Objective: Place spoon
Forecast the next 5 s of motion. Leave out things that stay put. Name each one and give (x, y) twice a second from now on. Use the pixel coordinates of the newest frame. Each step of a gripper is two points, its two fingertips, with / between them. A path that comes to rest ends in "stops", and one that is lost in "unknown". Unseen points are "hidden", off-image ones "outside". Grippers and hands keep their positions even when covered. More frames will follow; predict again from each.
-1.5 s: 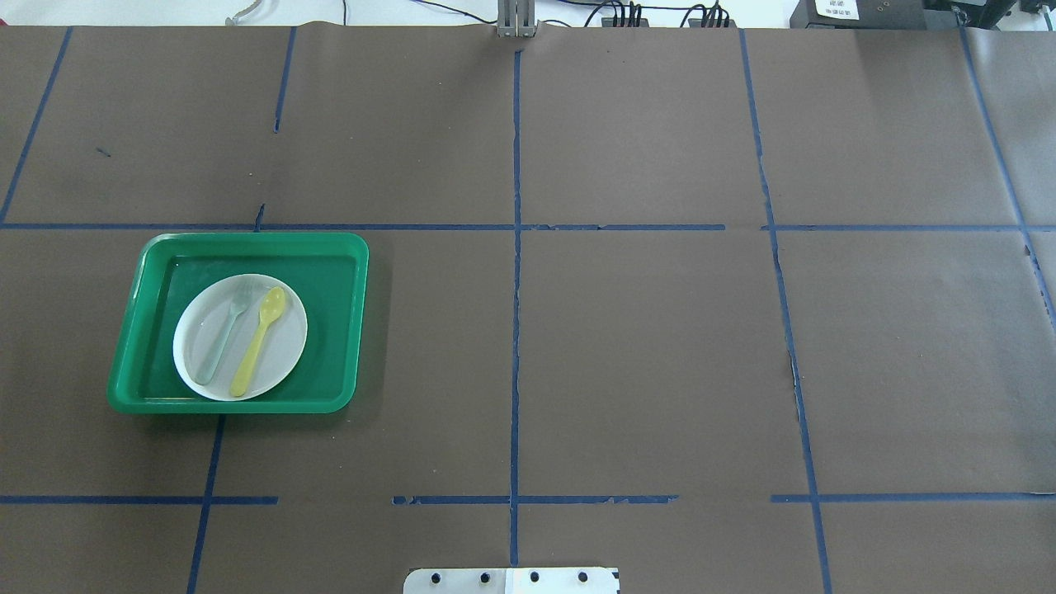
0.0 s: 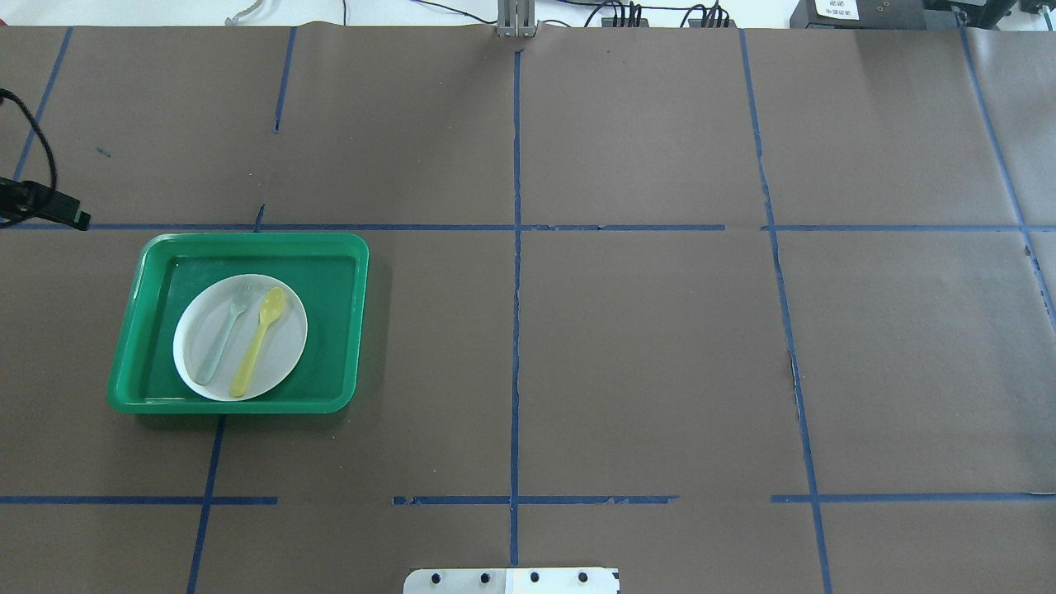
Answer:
yellow plastic spoon: (259, 340) (259, 340) (259, 340) (259, 340) (259, 340) (259, 341) (258, 344) (257, 346) (281, 337) (306, 326) (323, 320)
robot's left gripper: (20, 214)/(83, 224) (176, 272)/(235, 284) (222, 312)/(270, 326) (232, 316)/(276, 331) (237, 324)/(276, 337) (242, 328)/(272, 339) (251, 334)/(263, 338) (262, 346)/(271, 348) (285, 332)/(295, 332) (310, 322)/(320, 321) (324, 317)/(333, 316)

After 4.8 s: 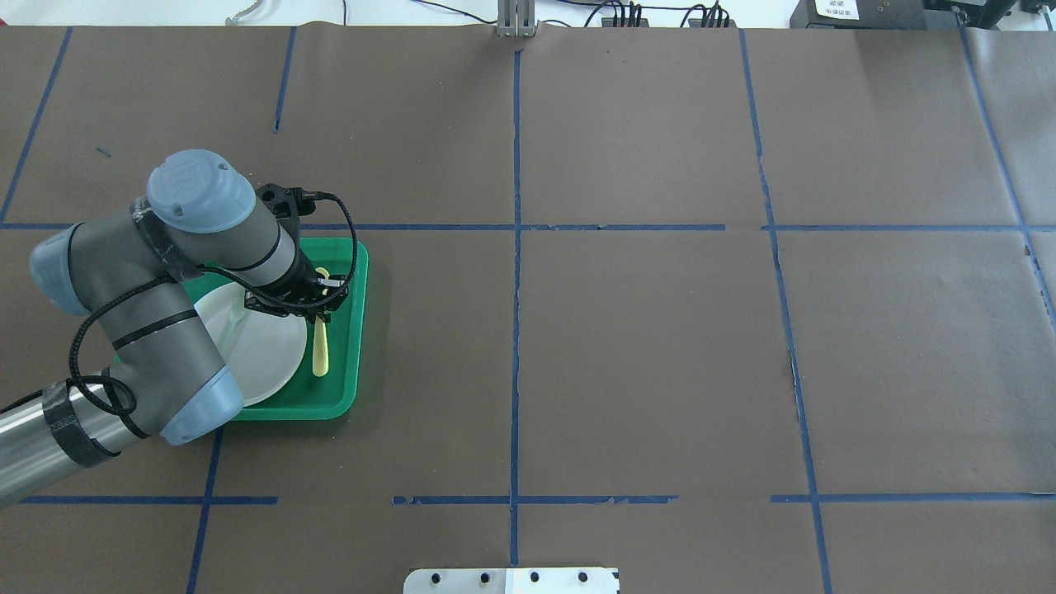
robot's left gripper: (317, 318)/(327, 317) (327, 317)/(336, 316) (316, 311)/(347, 308) (260, 216)/(296, 210) (56, 138)/(97, 141) outside outside outside outside outside outside

